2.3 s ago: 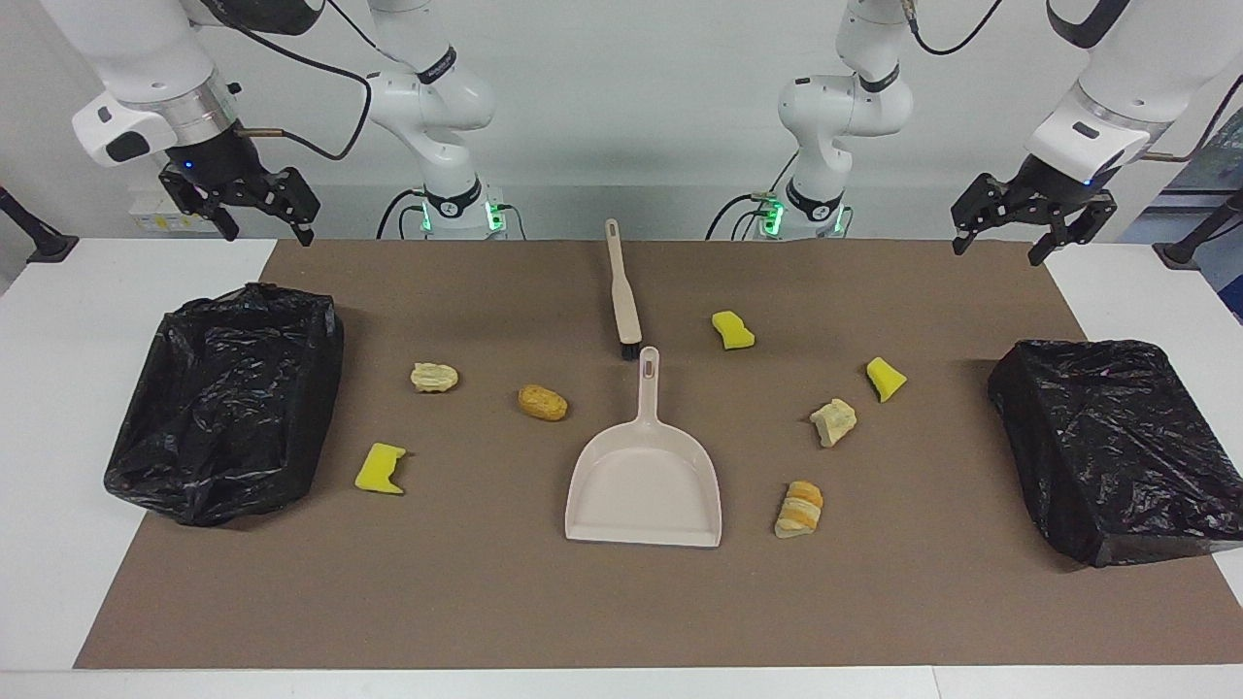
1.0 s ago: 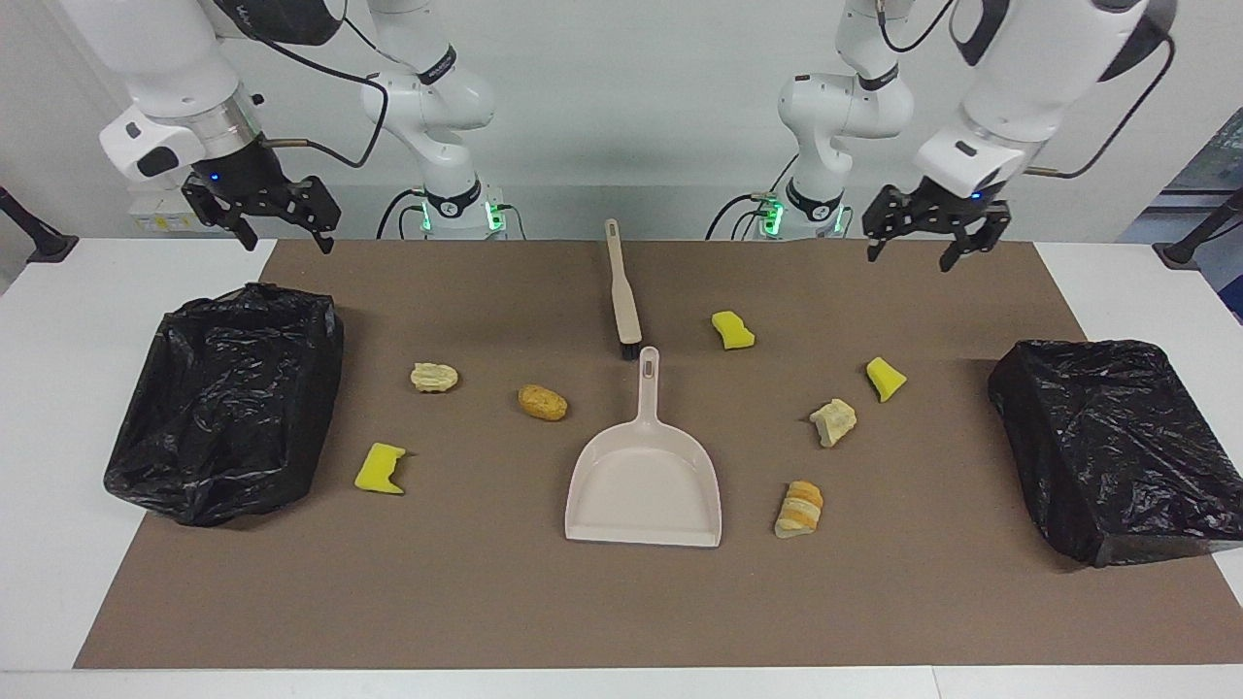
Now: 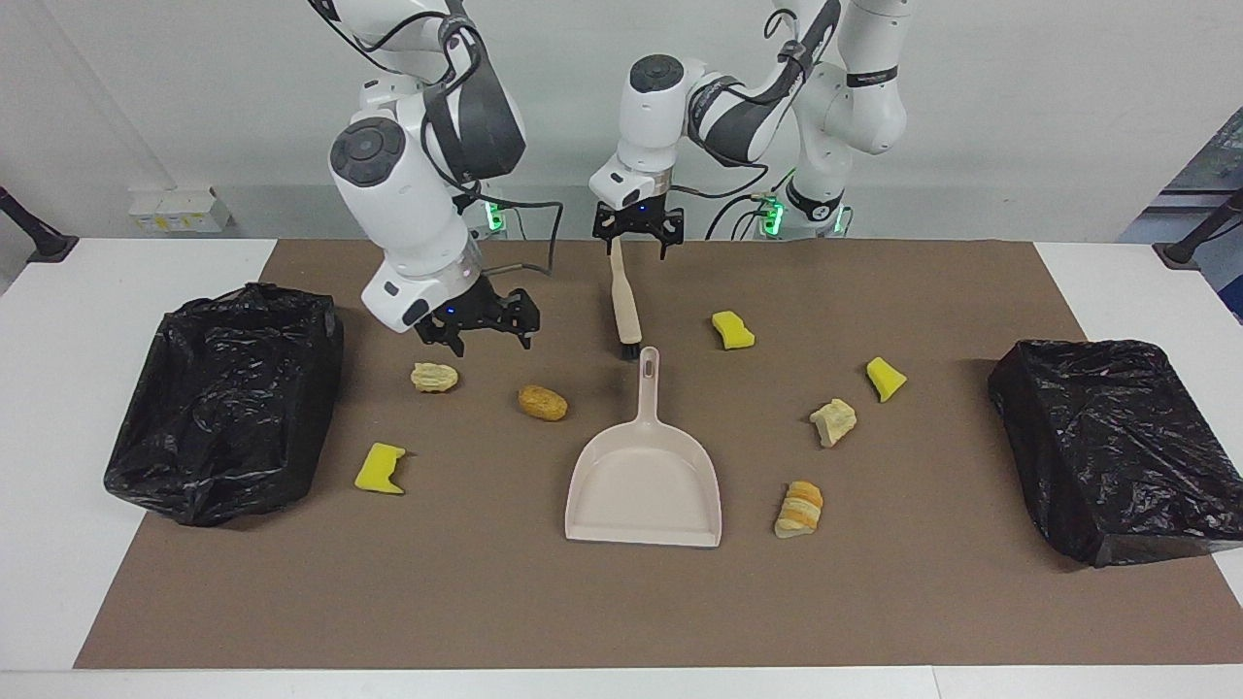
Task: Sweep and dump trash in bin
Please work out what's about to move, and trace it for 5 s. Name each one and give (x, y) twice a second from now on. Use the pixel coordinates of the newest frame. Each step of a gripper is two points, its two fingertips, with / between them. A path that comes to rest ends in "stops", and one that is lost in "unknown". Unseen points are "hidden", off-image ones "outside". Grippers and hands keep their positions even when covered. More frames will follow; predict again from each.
beige dustpan: (643, 472) (643, 472) (643, 472) (643, 472) (643, 472) (625, 463) (604, 451) (575, 432) (566, 407) (588, 405) (604, 408)
beige hand brush: (623, 295) hidden hidden hidden (717, 322) (775, 372) (833, 420) (881, 434) (949, 383) (875, 351) (809, 368)
yellow sponge piece: (732, 330) (732, 330) (732, 330) (732, 330) (746, 339) (788, 356) (824, 371) (825, 371) (825, 371) (817, 371) (761, 375)
yellow sponge piece: (886, 379) (886, 379) (886, 379) (886, 379) (886, 379) (886, 379) (886, 379) (886, 379) (883, 378) (854, 377) (790, 388)
pale bread chunk: (833, 421) (833, 421) (833, 421) (833, 421) (833, 421) (835, 422) (836, 423) (832, 424) (833, 425) (832, 426) (808, 438)
robot's left gripper: (596, 249)/(643, 254) (596, 254)/(637, 258) (613, 260)/(626, 262) (672, 246)/(686, 248) (719, 270)/(732, 272) (802, 332)/(816, 336) (827, 376)/(844, 380) (905, 362)/(922, 362) (909, 319)/(922, 313) (833, 315)/(844, 308) (775, 331)/(788, 326)
robot's right gripper: (494, 356)/(554, 350) (567, 373)/(624, 372) (617, 386)/(670, 391) (633, 397)/(662, 400) (639, 397)/(657, 399) (592, 385)/(610, 380) (517, 390)/(531, 377) (494, 382)/(501, 366) (507, 381)/(510, 365) (524, 384)/(526, 368) (539, 395)/(541, 379)

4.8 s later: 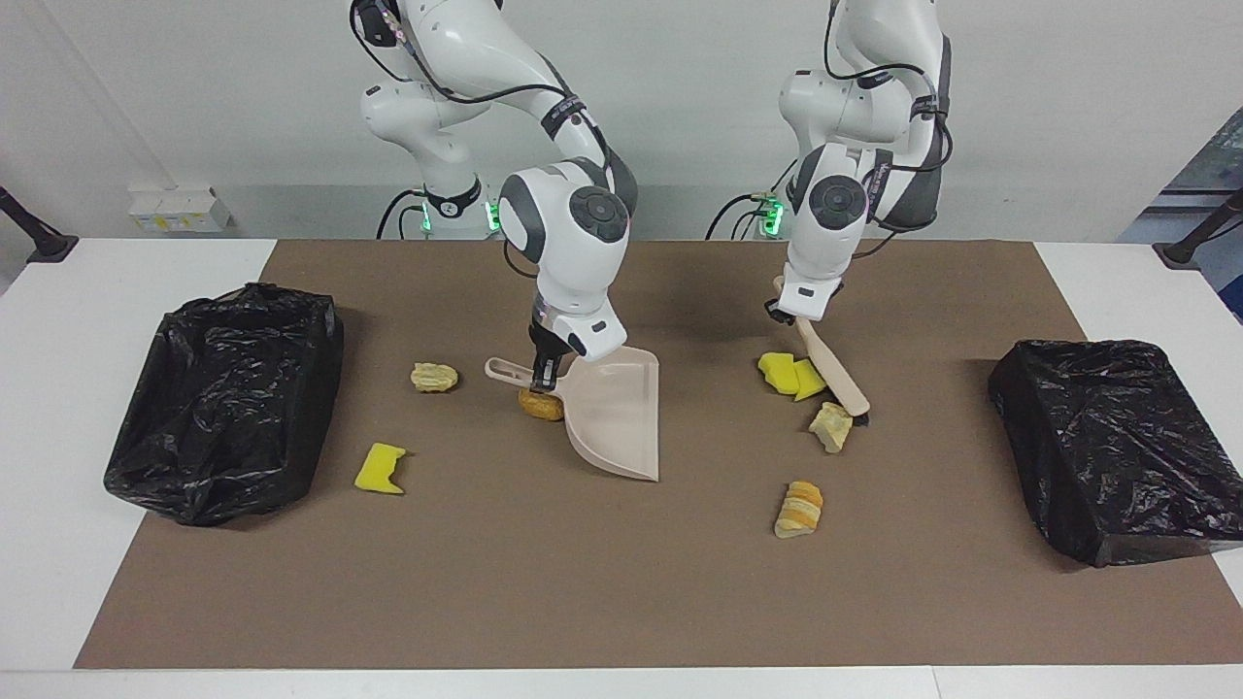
beige hand brush: (823, 357) (787, 384) (790, 398) (849, 459) (851, 493) (789, 460) (755, 418) (796, 383) (765, 369) (725, 388) (701, 382)
yellow sponge piece: (779, 371) (735, 380) (723, 375) (723, 375) (723, 375) (723, 375) (723, 371) (723, 371) (721, 373) (688, 383) (662, 380)
yellow sponge piece: (808, 381) (762, 400) (744, 402) (744, 402) (744, 402) (742, 400) (733, 393) (732, 392) (732, 392) (696, 402) (671, 401)
pale bread chunk: (829, 427) (776, 454) (762, 467) (769, 472) (769, 472) (730, 442) (697, 411) (693, 408) (693, 408) (672, 426) (650, 427)
striped croissant piece: (798, 509) (798, 509) (798, 509) (798, 509) (798, 509) (750, 470) (713, 436) (709, 433) (709, 433) (702, 446) (684, 444)
robot's left gripper: (791, 321)/(804, 316) (750, 335)/(764, 332) (782, 348)/(797, 348) (854, 405)/(871, 408) (860, 430)/(876, 438) (806, 394)/(820, 402) (760, 361)/(775, 366) (771, 330)/(785, 326) (723, 326)/(735, 320) (699, 341)/(713, 338) (648, 323)/(662, 324)

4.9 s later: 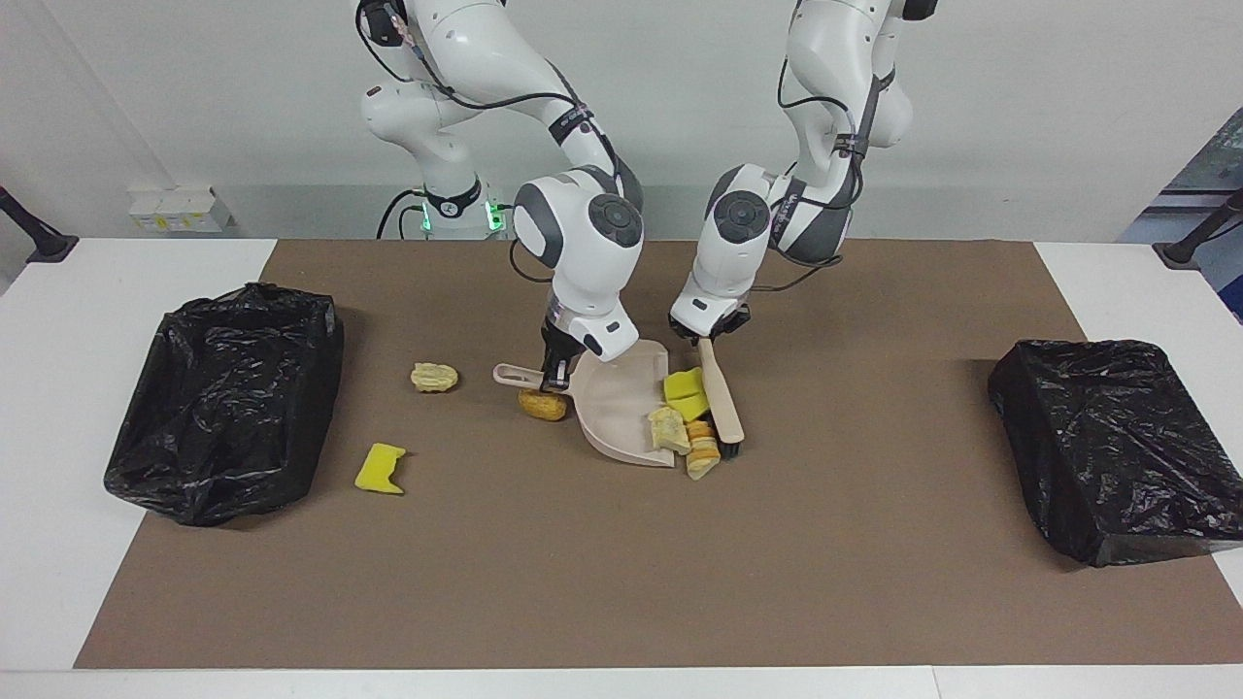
beige dustpan: (616, 400) (608, 400) (604, 400) (573, 403) (515, 401) (455, 398) (356, 387) (212, 361) (146, 361) (122, 348) (207, 374)
beige hand brush: (719, 392) (650, 354) (673, 327) (713, 299) (707, 278) stops
yellow sponge piece: (682, 384) (605, 365) (602, 365) (570, 368) (513, 366) (457, 362) (363, 351) (230, 324) (195, 328) (272, 361) hidden
yellow sponge piece: (689, 404) (617, 392) (614, 392) (583, 395) (526, 395) (471, 391) (378, 379) (239, 352) (198, 358) (258, 388) hidden
pale bread chunk: (668, 429) (598, 421) (594, 421) (562, 428) (504, 431) (445, 430) (347, 417) (197, 390) (150, 392) (258, 405) (254, 414)
striped croissant piece: (701, 449) (632, 431) (629, 431) (599, 436) (540, 437) (483, 435) (388, 424) (243, 398) (197, 404) (276, 429) (276, 429)
robot's left gripper: (665, 334)/(679, 334) (639, 306)/(653, 307) (657, 279)/(671, 279) (700, 253)/(713, 251) (688, 233)/(701, 232) (686, 235)/(698, 234) (689, 239)/(702, 239) (683, 260)/(722, 261) (775, 286)/(830, 291) (866, 277)/(932, 283) (899, 264)/(968, 271)
robot's right gripper: (546, 391)/(546, 376) (538, 390)/(540, 375) (536, 390)/(537, 374) (506, 397)/(507, 381) (435, 405)/(436, 387) (315, 398)/(318, 380) (139, 364)/(146, 346) (31, 339)/(38, 320) (32, 326)/(43, 306) outside/(10, 266) (94, 311)/(115, 297)

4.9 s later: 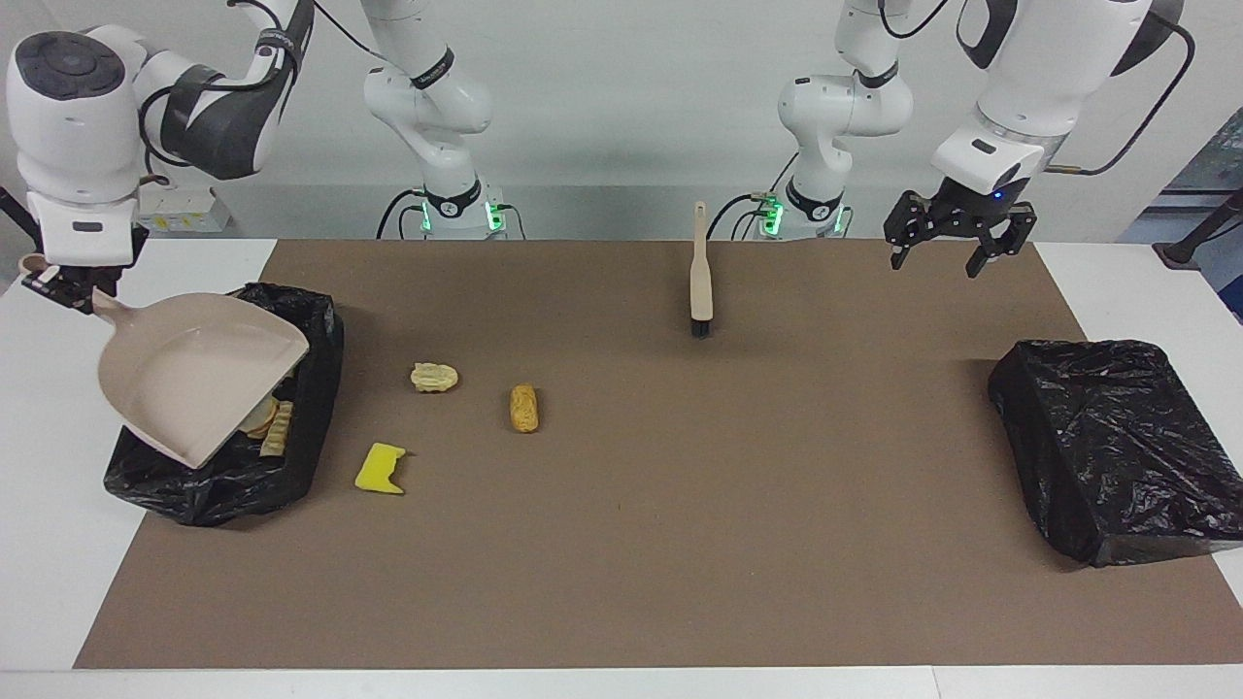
beige dustpan: (192, 369) (332, 412) (478, 432) (594, 436) (648, 448) (681, 449) (697, 443) stops
robot's left gripper: (898, 265)/(968, 272) (897, 260)/(967, 267) (898, 259)/(967, 266) (904, 260)/(973, 266) (911, 261)/(980, 266) (911, 261)/(980, 266) (914, 261)/(983, 266) (917, 263)/(987, 268) (844, 296)/(912, 307) (719, 326)/(776, 339) (670, 357)/(722, 368)
robot's right gripper: (81, 308)/(102, 294) (260, 340)/(280, 328) (434, 354)/(454, 348) (574, 355)/(593, 354) (658, 379)/(676, 379) (677, 369)/(701, 368) (669, 329)/(722, 327) (682, 266)/(732, 268) (671, 240)/(715, 243) (679, 237)/(706, 239) (680, 236)/(692, 237)

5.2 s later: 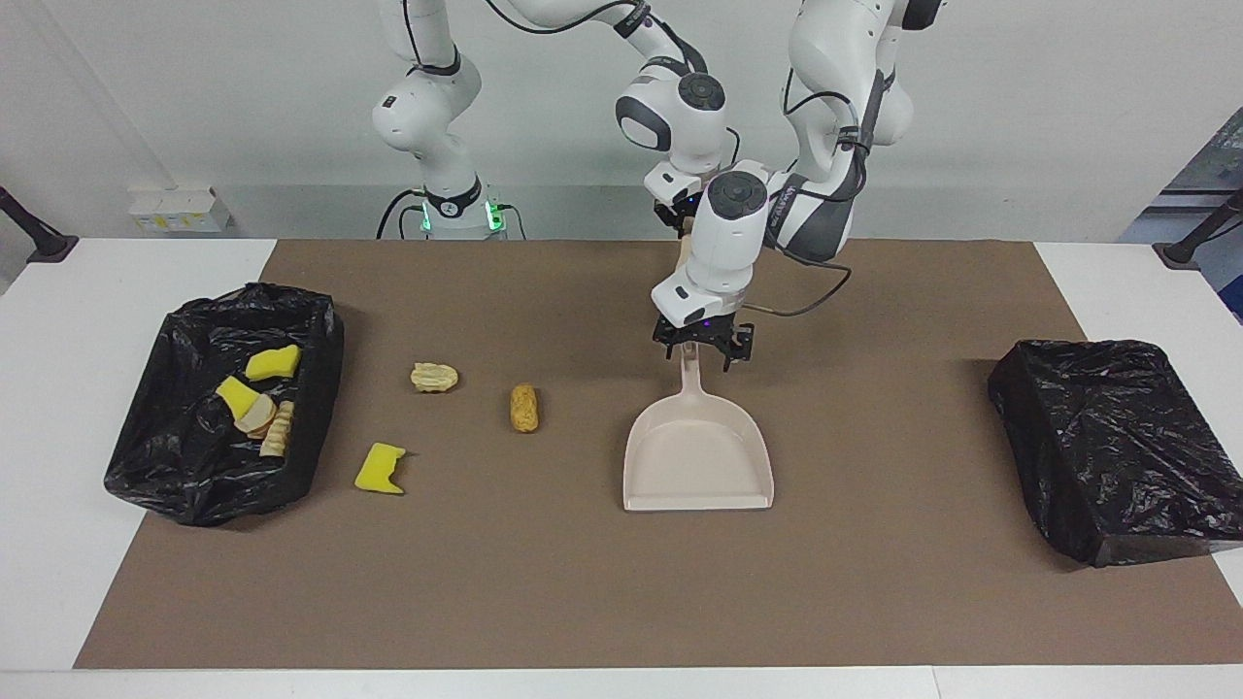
beige dustpan: (697, 443) (697, 443) (676, 446) (699, 437) (699, 409) (696, 393) stops
beige hand brush: (686, 276) (631, 279) (575, 292) (473, 339) (407, 402) (397, 438) (422, 448) (489, 423) (456, 398) (408, 385) (402, 376)
golden brown bread roll: (524, 408) (524, 408) (524, 408) (524, 408) (524, 408) (524, 408) (525, 408) (531, 406) (550, 406) stops
notched yellow sponge piece: (381, 468) (381, 468) (381, 468) (381, 468) (381, 468) (400, 456) (432, 438) (503, 414) (495, 427) stops
robot's left gripper: (672, 362)/(722, 373) (672, 365)/(707, 373) (682, 372)/(700, 376) (739, 361)/(755, 369) (753, 347)/(764, 360) stops
robot's right gripper: (672, 231)/(684, 231) (612, 235)/(625, 235) (530, 262)/(545, 264) (448, 294)/(463, 295) (389, 343)/(405, 342) (333, 416)/(350, 415) (395, 392)/(411, 391) (475, 368)/(490, 367) (423, 331)/(439, 331) (395, 321)/(410, 322) (414, 321)/(429, 323)

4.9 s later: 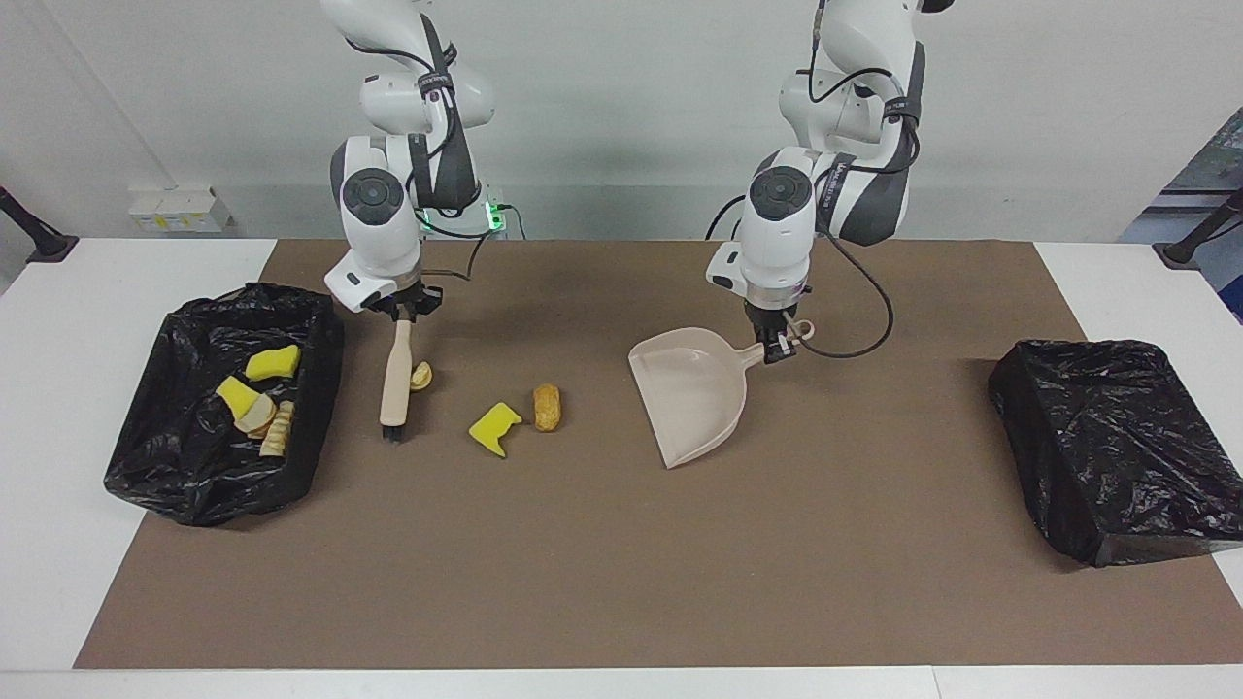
beige dustpan: (697, 390) (697, 390) (697, 390) (697, 390) (703, 391) (710, 393) (734, 396) (769, 400) (842, 401) (932, 392) (1136, 377)
beige hand brush: (396, 375) (453, 390) (505, 407) (595, 382) (633, 364) (620, 353) (616, 342) (616, 330) (643, 297) (659, 284) (660, 284)
golden brown bread roll: (548, 406) (549, 406) (557, 406) (651, 374) (694, 361) (710, 364) (737, 367) (771, 370) (839, 368) (923, 358) (1103, 336)
pale ridged pastry: (414, 377) (473, 386) (513, 396) (610, 374) (654, 357) (668, 356) (695, 355) (728, 355) (794, 358) (874, 347) (1049, 340)
notched yellow sponge piece: (495, 427) (500, 428) (537, 433) (638, 404) (685, 394) (691, 397) (713, 400) (746, 403) (820, 404) (911, 392) (1115, 377)
robot's left gripper: (761, 346)/(769, 361) (762, 346)/(769, 361) (762, 346)/(769, 361) (762, 346)/(769, 361) (771, 350)/(777, 365) (781, 361)/(787, 377) (788, 372)/(792, 387) (845, 377)/(851, 393) (950, 367)/(960, 383) (1079, 327)/(1096, 342) (1201, 310)/(1225, 324)
robot's right gripper: (408, 321)/(423, 322) (454, 336)/(469, 337) (501, 354)/(515, 354) (580, 338)/(594, 335) (631, 315)/(644, 309) (624, 292)/(638, 287) (561, 308)/(575, 305) (601, 279)/(616, 277) (642, 241)/(655, 240) stops

